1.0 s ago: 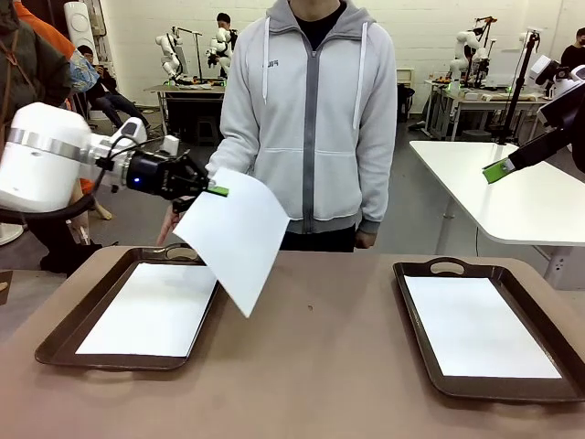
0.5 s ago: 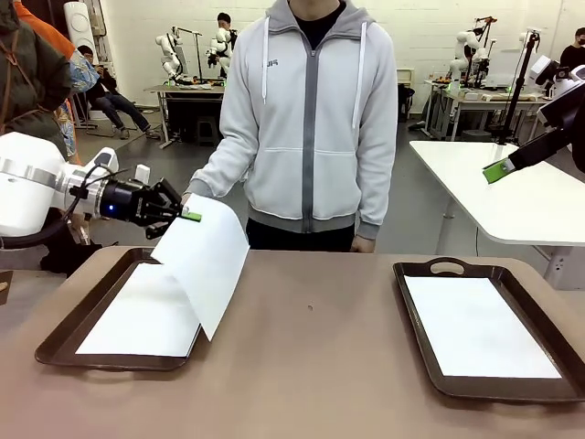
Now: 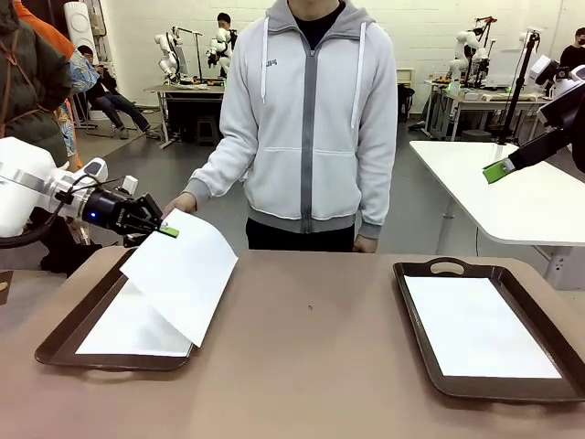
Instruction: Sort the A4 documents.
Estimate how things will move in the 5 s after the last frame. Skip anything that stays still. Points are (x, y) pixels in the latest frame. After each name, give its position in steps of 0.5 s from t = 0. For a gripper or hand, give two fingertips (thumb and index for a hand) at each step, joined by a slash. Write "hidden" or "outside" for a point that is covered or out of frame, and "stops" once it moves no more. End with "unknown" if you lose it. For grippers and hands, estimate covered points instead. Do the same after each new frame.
white A4 paper sheet: (182, 273) (173, 282) (164, 290) (154, 298) (154, 302) (154, 304) (154, 304) (152, 307) stops
hand on the left: (179, 223)/(156, 243) (181, 223)/(158, 243) (182, 223)/(159, 243) (184, 223)/(160, 243) (183, 224)/(159, 244) (183, 224)/(160, 245) (184, 224)/(162, 244) (199, 224)/(183, 240) (244, 236)/(242, 239) stops
robot's left gripper: (179, 237)/(179, 237) (160, 252)/(159, 252) (145, 255)/(145, 255) (137, 271)/(137, 271) (130, 278)/(129, 278) (137, 281)/(136, 281) (140, 278)/(131, 285) (139, 268)/(115, 284) (134, 260)/(104, 279) stops

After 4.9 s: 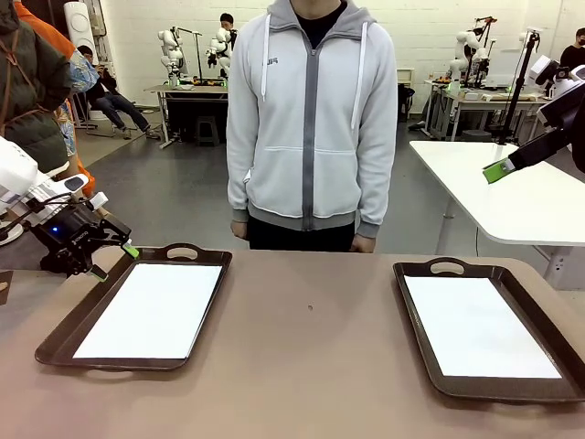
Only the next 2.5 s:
hand on the left: (245, 238)/(243, 241) (245, 239)/(243, 241) (245, 240)/(243, 243) (245, 241)/(244, 244) (249, 242)/(249, 246) (256, 244)/(256, 247)
hand on the right: (352, 250)/(357, 253) (353, 250)/(358, 253) (354, 251)/(359, 254) (356, 252)/(360, 255) (359, 253)/(364, 256) (365, 253)/(370, 257)

